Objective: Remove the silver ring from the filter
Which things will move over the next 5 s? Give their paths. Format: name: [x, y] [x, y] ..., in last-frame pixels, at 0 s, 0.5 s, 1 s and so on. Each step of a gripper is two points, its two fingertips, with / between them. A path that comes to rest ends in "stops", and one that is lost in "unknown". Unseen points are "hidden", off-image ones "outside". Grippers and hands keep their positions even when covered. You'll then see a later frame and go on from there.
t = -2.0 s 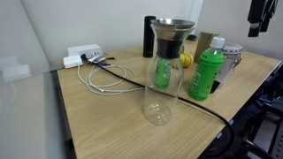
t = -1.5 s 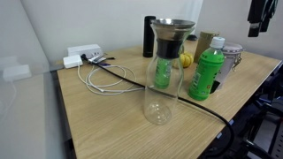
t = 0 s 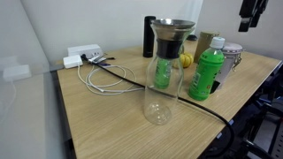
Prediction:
black robot gripper: [243, 31]/[253, 27] [221, 18]/[233, 14] [198, 4]/[214, 2] [188, 2]/[202, 0] [182, 2]/[195, 0] outside outside outside outside outside outside

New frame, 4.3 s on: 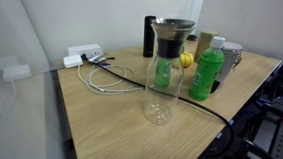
black robot gripper: outside outside outside [183, 5]/[186, 3] [186, 15]/[186, 10] [182, 17]/[182, 12] [176, 18]/[178, 13] [172, 25]/[175, 19] [170, 27]/[173, 21] [168, 24]/[172, 20] [167, 20]/[171, 17]

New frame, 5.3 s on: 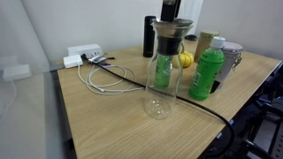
black robot gripper: [167, 21]/[172, 18] [168, 23]/[173, 20] [168, 23]/[174, 21] [167, 19]/[172, 17] [167, 20]/[173, 18] [170, 23]/[174, 21] [173, 27]/[176, 25] [175, 27]/[177, 26] [175, 25]/[177, 24] [173, 18]/[175, 17] [171, 10]/[174, 9]

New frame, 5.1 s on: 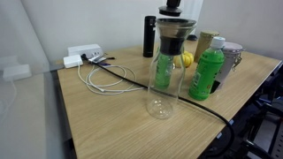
round silver filter lid: [170, 11] hidden hidden hidden hidden [257, 1] [261, 6] [266, 13] [271, 24] [276, 38] [280, 52]
black robot gripper: [171, 9]/[173, 8] outside outside outside outside outside outside [267, 15]/[271, 15] [270, 22]/[273, 22] [275, 36]/[277, 36] [280, 50]/[281, 50]

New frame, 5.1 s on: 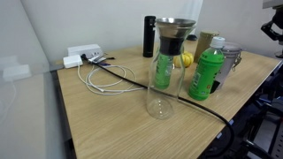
round silver filter lid: [281, 55] [261, 62] [249, 64] [240, 65] [236, 67] [233, 70] [233, 72] stops
black robot gripper: [281, 53]/[281, 54] [260, 60]/[263, 60] [247, 63]/[251, 63] [238, 64]/[242, 64] [234, 66]/[237, 66] [230, 66]/[237, 67] [219, 62]/[243, 65] [220, 58]/[247, 62] [222, 48]/[250, 52] [223, 37]/[250, 40] [223, 30]/[252, 33]

